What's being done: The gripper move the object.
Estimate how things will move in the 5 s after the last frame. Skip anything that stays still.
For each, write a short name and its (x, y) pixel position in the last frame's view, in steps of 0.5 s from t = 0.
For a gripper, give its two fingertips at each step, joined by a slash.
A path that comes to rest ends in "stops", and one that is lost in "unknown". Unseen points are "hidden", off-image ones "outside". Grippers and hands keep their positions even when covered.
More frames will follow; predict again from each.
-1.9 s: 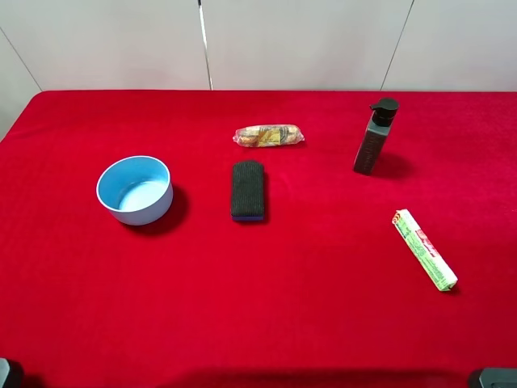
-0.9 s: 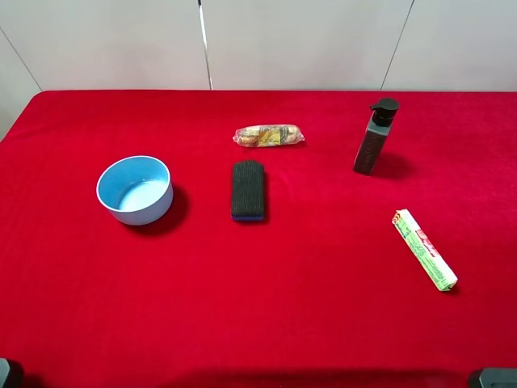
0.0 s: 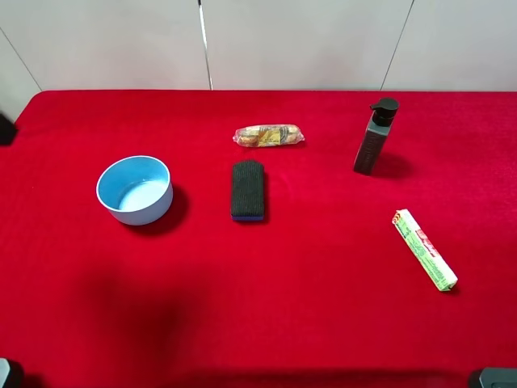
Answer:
chocolates in clear wrapper: (268, 136) (268, 136) (268, 136) (268, 136) (268, 136) (268, 136) (268, 136) (268, 136) (270, 135) (271, 131) (271, 117)
black robot gripper: (14, 139)/(11, 131) (88, 100)/(90, 91) (152, 103)/(154, 92) (209, 111)/(210, 97) (244, 127)/(245, 110) (265, 140)/(264, 120) (271, 153)/(269, 129) (274, 150)/(271, 128) (271, 145)/(270, 133) (270, 139)/(269, 131) (270, 123)/(268, 116)

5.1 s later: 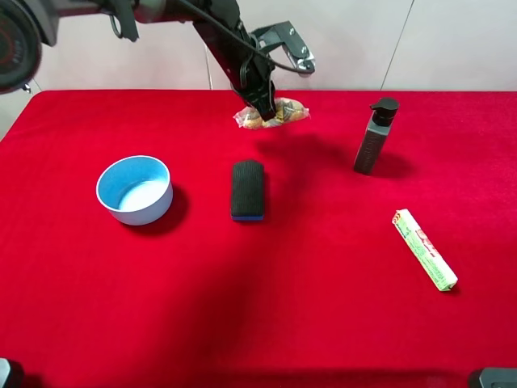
chocolates in clear wrapper: (271, 114) (254, 110) (255, 120) (298, 142) (333, 177) (354, 209) (365, 225) (371, 234) (363, 248) stops
black robot gripper: (270, 120)/(268, 112) (254, 112)/(256, 105) (255, 122)/(259, 115) (298, 145)/(299, 136) (338, 178)/(333, 169) (364, 207)/(354, 201) (373, 226)/(362, 219) (377, 236)/(366, 230) (379, 244)/(360, 235) (394, 250)/(340, 230) (401, 240)/(343, 216)

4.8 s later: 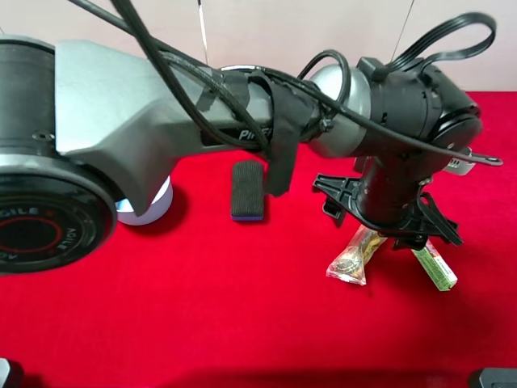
black robot gripper: (395, 249)/(338, 227) (410, 227)/(351, 198) (432, 192)/(364, 155) (418, 158)/(348, 116) (331, 135)/(272, 94) (230, 144)/(188, 109) (132, 183)/(107, 156) (63, 217)/(41, 198) (14, 225)/(3, 217) outside outside

